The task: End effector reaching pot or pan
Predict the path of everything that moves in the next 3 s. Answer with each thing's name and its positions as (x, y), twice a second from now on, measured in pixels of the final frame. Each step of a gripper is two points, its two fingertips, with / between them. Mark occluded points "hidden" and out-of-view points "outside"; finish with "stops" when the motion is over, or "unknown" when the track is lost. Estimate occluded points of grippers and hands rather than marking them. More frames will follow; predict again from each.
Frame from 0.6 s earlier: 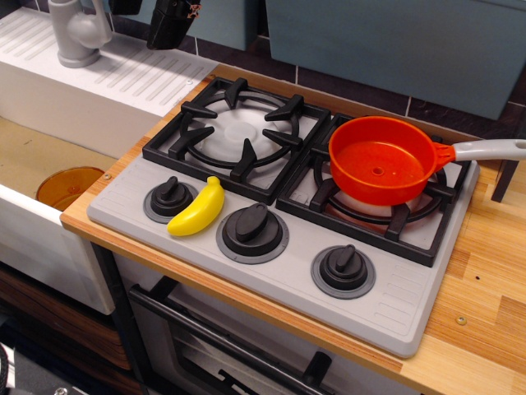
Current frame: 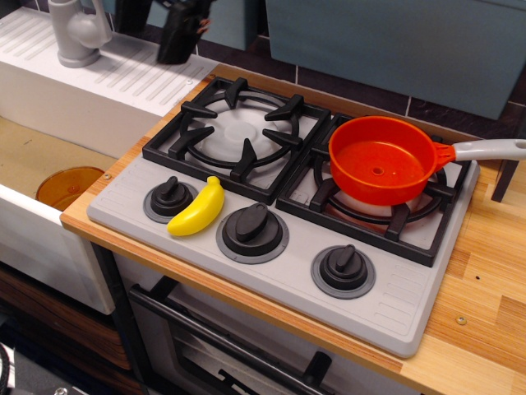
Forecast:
black robot gripper: (129, 30)/(170, 62) (232, 32)/(278, 61) (285, 65)/(339, 93) (337, 113)/(393, 148) (333, 130)/(382, 170) (312, 116)/(359, 155) (299, 108)/(344, 146)

